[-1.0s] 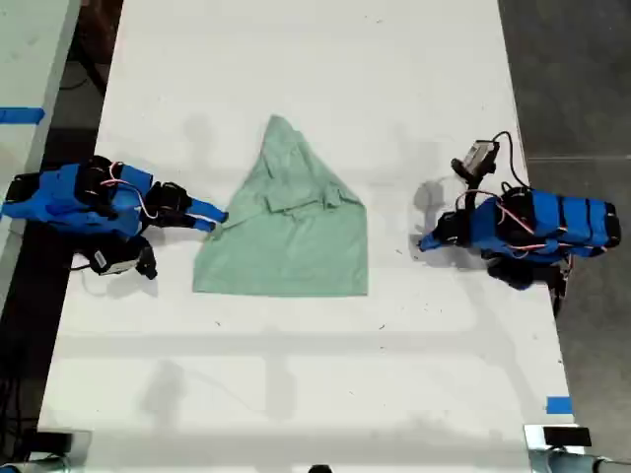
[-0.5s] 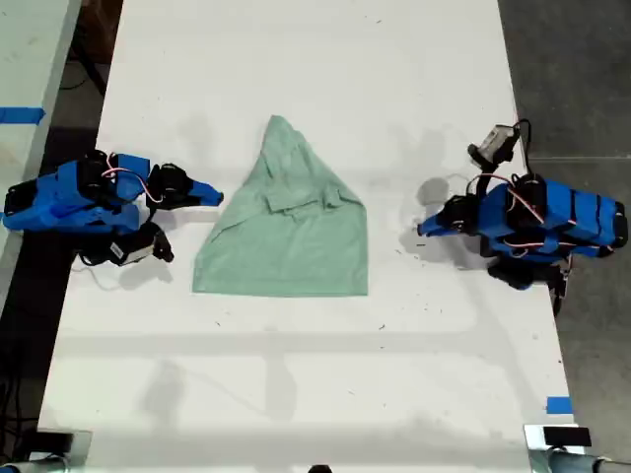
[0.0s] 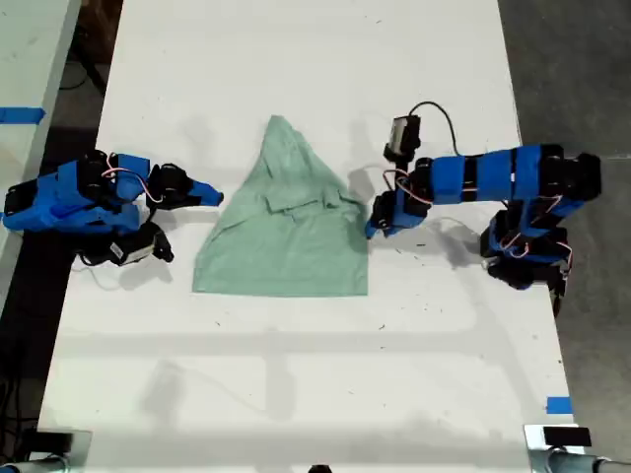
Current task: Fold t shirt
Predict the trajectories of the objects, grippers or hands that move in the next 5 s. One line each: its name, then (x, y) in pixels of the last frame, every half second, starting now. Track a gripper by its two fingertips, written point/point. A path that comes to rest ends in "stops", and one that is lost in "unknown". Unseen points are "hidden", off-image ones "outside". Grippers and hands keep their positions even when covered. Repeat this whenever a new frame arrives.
light green t-shirt: (286, 227) (298, 231) (317, 237) (308, 237) stops
robot's right gripper: (379, 229)/(390, 230) (368, 237)/(372, 237) (370, 225)/(372, 225) (323, 245)/(326, 245) (330, 236)/(350, 234) (412, 231)/(414, 232) (417, 242)/(418, 242) stops

